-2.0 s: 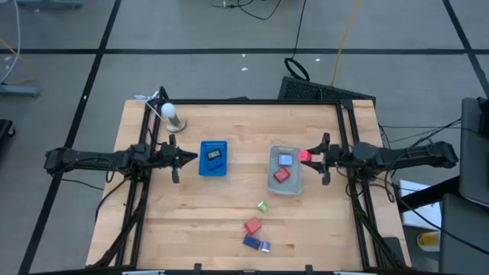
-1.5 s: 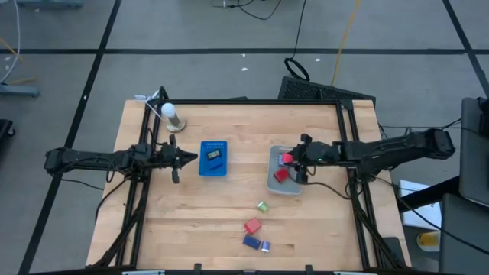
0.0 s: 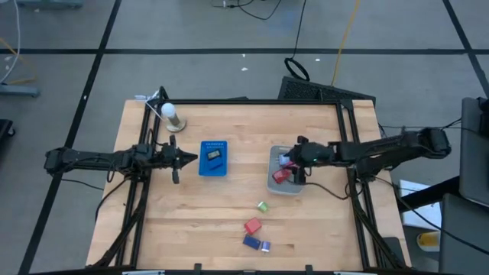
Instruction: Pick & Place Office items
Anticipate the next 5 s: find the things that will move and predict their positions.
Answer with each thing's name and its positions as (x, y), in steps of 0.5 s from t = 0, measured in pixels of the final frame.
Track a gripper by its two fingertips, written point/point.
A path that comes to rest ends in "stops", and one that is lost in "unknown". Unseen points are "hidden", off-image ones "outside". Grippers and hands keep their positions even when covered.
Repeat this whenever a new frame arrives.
robot's left gripper: (198, 156)/(198, 157) (198, 156)/(198, 157) (198, 156)/(198, 157) (198, 156)/(198, 157) (198, 156)/(198, 157) (198, 158)/(198, 159) (198, 155)/(198, 157) (201, 163)/(201, 164) (226, 199)/(225, 201) (245, 235)/(245, 237) (257, 240)/(253, 255)
robot's right gripper: (282, 165)/(283, 155) (305, 152)/(305, 151) (313, 157)/(313, 157) (310, 160)/(310, 160) stops

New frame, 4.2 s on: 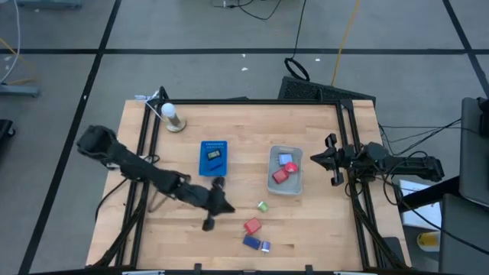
dark blue eraser: (251, 241) hidden hidden (251, 241) (253, 241) (253, 244) (251, 247) hidden (250, 241) (244, 233) hidden
robot's left gripper: (236, 212)/(236, 213) (249, 236)/(247, 243) (256, 238)/(251, 256) (253, 231)/(246, 247) (254, 233)/(247, 249) (251, 239)/(249, 245) (254, 240)/(254, 240) (252, 257)/(252, 257) (245, 239)/(245, 239) (232, 227)/(232, 227) (223, 214)/(223, 215)

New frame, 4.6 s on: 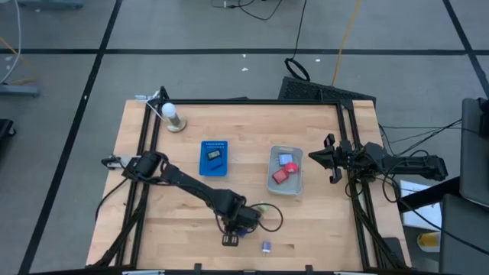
dark blue eraser: (243, 231) hidden hidden hidden hidden hidden hidden (194, 153) (194, 155) (195, 146) hidden
robot's left gripper: (229, 224)/(229, 224) (225, 215)/(225, 215) (231, 211)/(230, 215) (232, 210)/(223, 226) (230, 215)/(226, 222) (232, 215)/(228, 223) (210, 162)/(210, 170) (198, 147)/(200, 155) (197, 153)/(197, 160) (193, 138)/(194, 145) (211, 144)/(213, 150)

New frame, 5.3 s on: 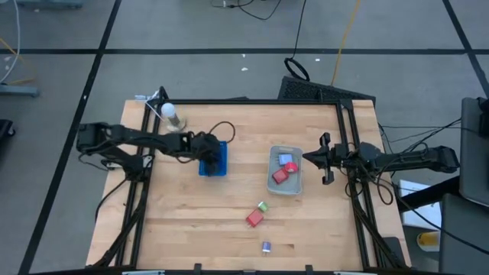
robot's left gripper: (217, 153)/(220, 159) (217, 152)/(220, 162) (213, 143)/(215, 154) (200, 144)/(200, 144) (197, 146)/(197, 146) (198, 149)/(198, 149) stops
robot's right gripper: (303, 157)/(303, 157) (303, 157)/(303, 157) (303, 157)/(303, 157) (303, 157)/(303, 157) (303, 157)/(303, 157) (303, 157)/(303, 157) (295, 162)/(295, 162) (275, 187)/(274, 182) (261, 216)/(252, 198) (260, 223)/(249, 208) (261, 226)/(249, 213)

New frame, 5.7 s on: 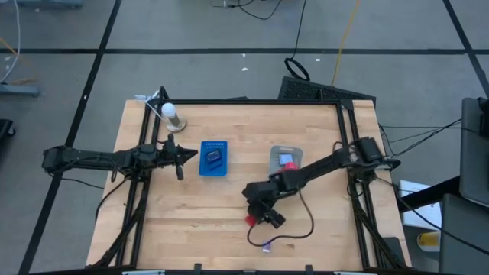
red charger: (253, 218) (269, 196) (285, 174) (300, 152) (294, 151) (289, 154) (288, 157) stops
robot's right gripper: (256, 222)/(249, 214) (272, 188)/(268, 176) (300, 163)/(300, 152) (299, 157)/(300, 147) (294, 153)/(296, 144) (286, 160)/(288, 151) (286, 163)/(288, 154) (284, 167)/(288, 150) (296, 146)/(298, 136) (315, 145)/(315, 145) (314, 148)/(314, 148)

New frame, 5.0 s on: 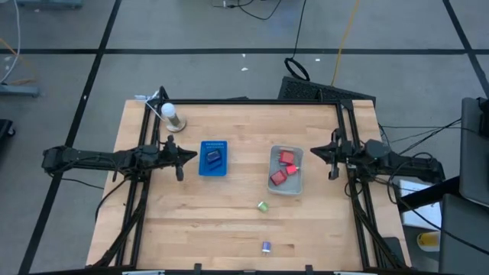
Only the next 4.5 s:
robot's right gripper: (314, 148)/(314, 148) (309, 147)/(309, 147) (308, 151)/(308, 151) (300, 158)/(300, 158) (277, 183)/(276, 177) (269, 205)/(263, 191) (264, 212)/(256, 200) stops

